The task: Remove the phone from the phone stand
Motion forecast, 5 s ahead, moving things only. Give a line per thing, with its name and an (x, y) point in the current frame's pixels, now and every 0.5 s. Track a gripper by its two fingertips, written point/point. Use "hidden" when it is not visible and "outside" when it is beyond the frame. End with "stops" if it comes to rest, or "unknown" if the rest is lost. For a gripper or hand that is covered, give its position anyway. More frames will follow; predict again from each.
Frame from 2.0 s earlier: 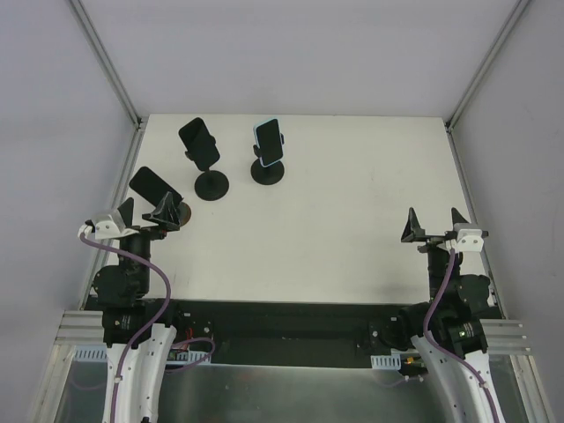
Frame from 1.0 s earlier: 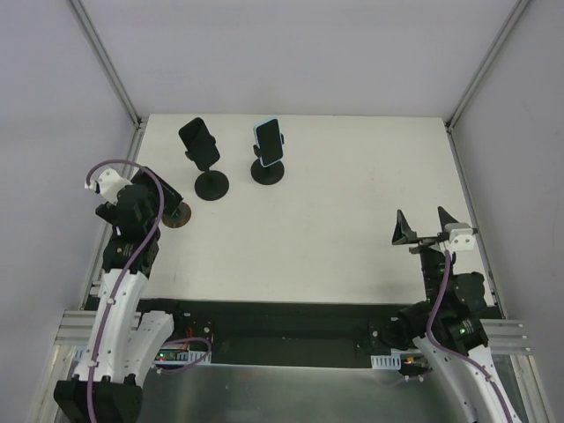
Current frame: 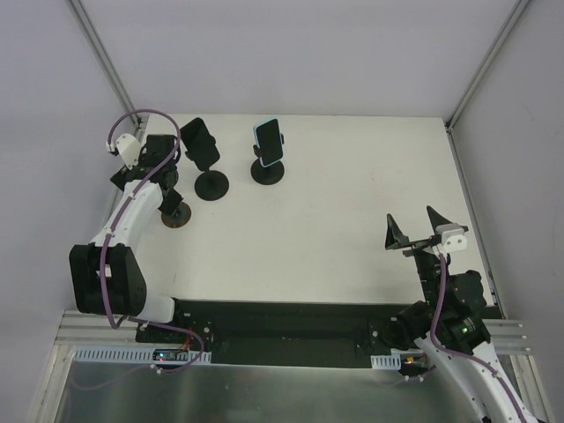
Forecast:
black phone: (157, 191) (157, 191) (157, 191) (159, 188) (165, 181) (168, 181) (166, 184) (182, 196) (220, 210) (245, 215) (251, 216)
robot's left gripper: (134, 192)/(156, 169) (135, 193)/(157, 171) (138, 190)/(154, 173) (141, 179)/(162, 167) (151, 168)/(175, 162) (153, 173)/(176, 166) (148, 181)/(172, 172) (163, 191)/(187, 182) (207, 201)/(226, 191) (241, 209)/(259, 200) (244, 208)/(261, 198)
robot's right gripper: (389, 213)/(427, 206) (388, 214)/(426, 206) (387, 214)/(425, 206) (387, 214)/(425, 206) (387, 215)/(424, 206) (386, 215)/(424, 206) (383, 217)/(420, 207) (339, 220)/(365, 199) (294, 236)/(310, 219) (265, 241)/(279, 227) (264, 237)/(268, 233)

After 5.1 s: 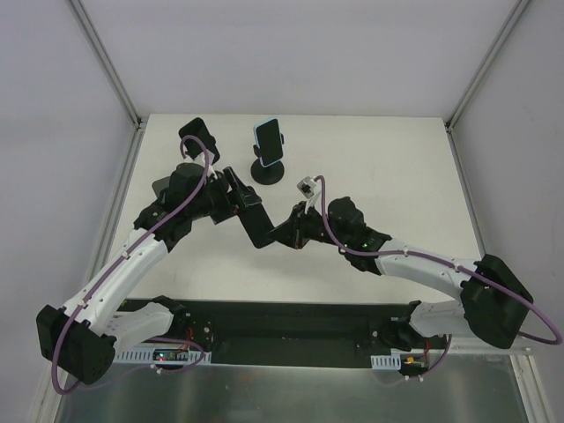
black phone: (251, 216) (292, 204) (349, 186) (361, 180) (359, 180) (360, 184) stops
robot's left gripper: (244, 208)/(261, 198) (228, 195)/(253, 186) (175, 179)/(209, 177) (162, 184)/(199, 181) (158, 185)/(194, 180) (160, 186)/(196, 181) (160, 187)/(195, 182) (159, 189)/(192, 179) (154, 172)/(187, 158) (165, 151)/(198, 135) (174, 135)/(204, 118)
robot's right gripper: (267, 234)/(268, 233) (293, 226)/(294, 225) (358, 196)/(359, 196) (367, 189)/(368, 190) (364, 189)/(366, 192) (363, 190)/(372, 198) (376, 194)/(398, 205) (389, 177)/(422, 181) (419, 209)/(459, 210) (412, 220)/(450, 222) (402, 220)/(439, 219)

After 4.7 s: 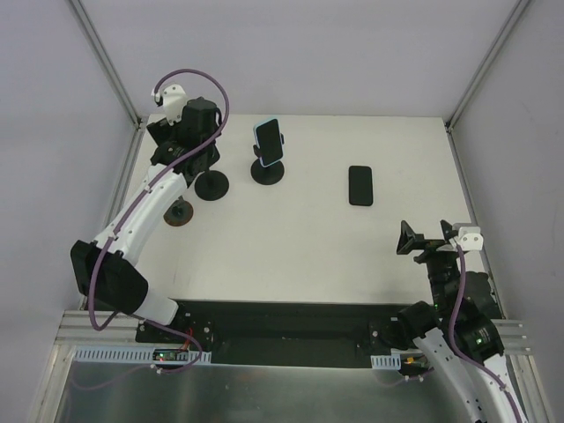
black phone: (199, 144) (199, 144) (200, 144) (208, 157) (237, 185) (250, 199) (252, 203) stops
black phone stand with round base: (207, 170) (207, 170) (208, 170) (216, 183) (246, 212) (259, 226) stops
robot's left gripper: (170, 140)/(202, 124) (176, 134)/(205, 117) (182, 136)/(202, 123) (188, 146)/(212, 137) (229, 167)/(253, 171) (251, 179)/(269, 191) (252, 183)/(270, 198) (250, 182)/(270, 198) (245, 180)/(271, 196) (244, 188)/(280, 195) (244, 187)/(273, 187)
robot's right gripper: (405, 220)/(442, 220) (400, 221)/(437, 219) (400, 221)/(437, 218) (399, 221)/(437, 218) (395, 222)/(432, 218) (373, 223)/(407, 210) (336, 223)/(361, 204) (319, 227)/(337, 206) (309, 230)/(325, 207) (307, 234)/(323, 213) (306, 236)/(322, 215)

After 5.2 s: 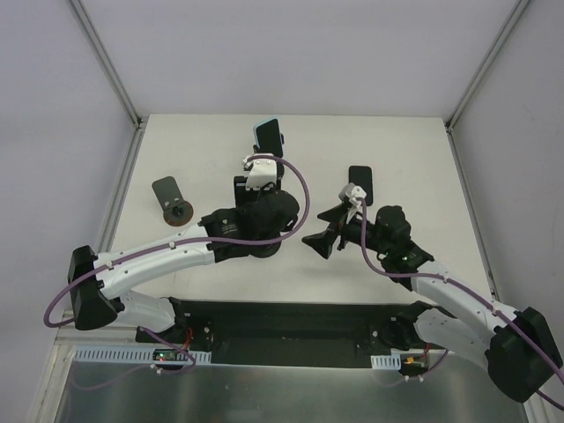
black phone: (252, 204) (252, 204) (264, 204) (268, 204) (268, 205) (266, 205) (264, 204) (263, 203) (262, 203) (260, 201) (257, 200)
black phone stand with round base: (261, 229) (261, 227) (272, 231) (275, 232) (276, 232) (274, 232) (274, 232) stops
robot's left gripper: (249, 187)/(267, 187) (256, 190)/(261, 191) (272, 197)/(277, 198) (276, 197)/(280, 199) (270, 200)/(290, 206) (263, 198)/(279, 200) (263, 197)/(268, 197) (260, 195)/(268, 196) (261, 189)/(264, 189) (259, 185)/(262, 185) (255, 178)/(257, 179)
robot's right gripper: (302, 238)/(317, 216) (287, 241)/(300, 218) (269, 226)/(284, 201) (267, 225)/(276, 209) (270, 218)/(272, 215) (268, 219)/(270, 216) (267, 220)/(269, 216) (266, 221)/(268, 217) (267, 220)/(269, 217) (265, 220)/(267, 216) (262, 218)/(264, 215)

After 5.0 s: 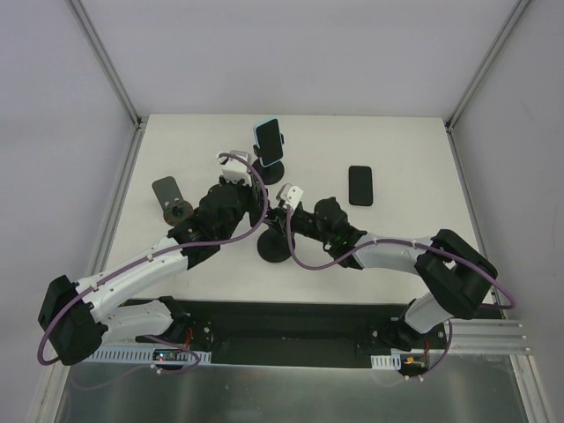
black phone: (256, 200) (252, 203) (248, 206) (249, 208) (260, 210) (267, 211) (274, 211) (274, 210) (272, 209) stops
black phone stand with round base: (271, 229) (273, 233) (274, 237) (275, 239) (278, 239) stops
robot's left gripper: (255, 179)/(257, 179) (246, 183)/(249, 183) (244, 187)/(247, 187) (246, 192)/(249, 193) (261, 192)/(264, 193) (272, 196)/(275, 198) (281, 199)/(284, 200) (279, 198)/(282, 199) (278, 197)/(280, 198) (276, 195)/(279, 196) (276, 187)/(278, 188)
robot's right gripper: (262, 219)/(264, 215) (262, 222)/(264, 218) (261, 225)/(262, 221) (262, 229)/(263, 225) (269, 241)/(281, 218) (271, 233)/(283, 210) (275, 233)/(284, 214) (274, 230)/(283, 214) (274, 224)/(282, 211) (275, 221)/(276, 218) (276, 221)/(278, 215)

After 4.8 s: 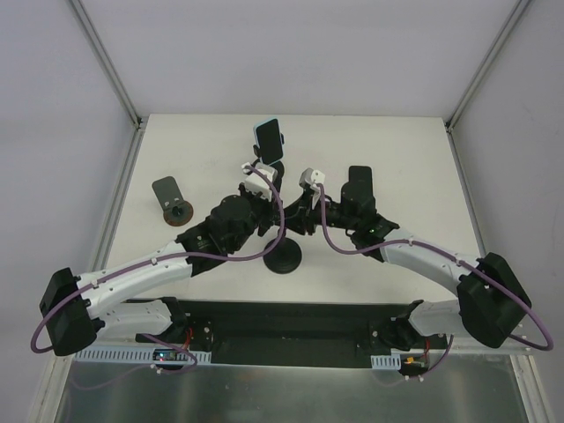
black phone: (269, 206) (270, 211) (265, 209) (268, 209) (269, 208) (268, 207) (268, 207) (250, 206) (244, 209) (255, 209) (256, 206)
black phone stand with round base: (280, 237) (279, 246) (278, 242) (279, 239) (280, 238) (279, 238) (280, 241) (268, 233) (259, 236) (269, 236) (272, 238)
robot's left gripper: (273, 187)/(276, 189) (276, 193)/(279, 195) (273, 193)/(276, 194) (274, 193)/(277, 194) (275, 193)/(278, 194) (273, 187)/(276, 188) (273, 188)/(276, 190) (255, 192)/(258, 194) (247, 195)/(250, 196) (261, 195)/(264, 196) (261, 191)/(264, 192)
robot's right gripper: (275, 222)/(277, 216) (277, 226)/(278, 220) (281, 236)/(286, 219) (276, 239)/(284, 221) (269, 226)/(272, 220) (269, 227)/(271, 221) (271, 228)/(273, 221) (280, 223)/(280, 221) (280, 230)/(286, 218) (264, 248)/(272, 226) (265, 233)/(266, 230)

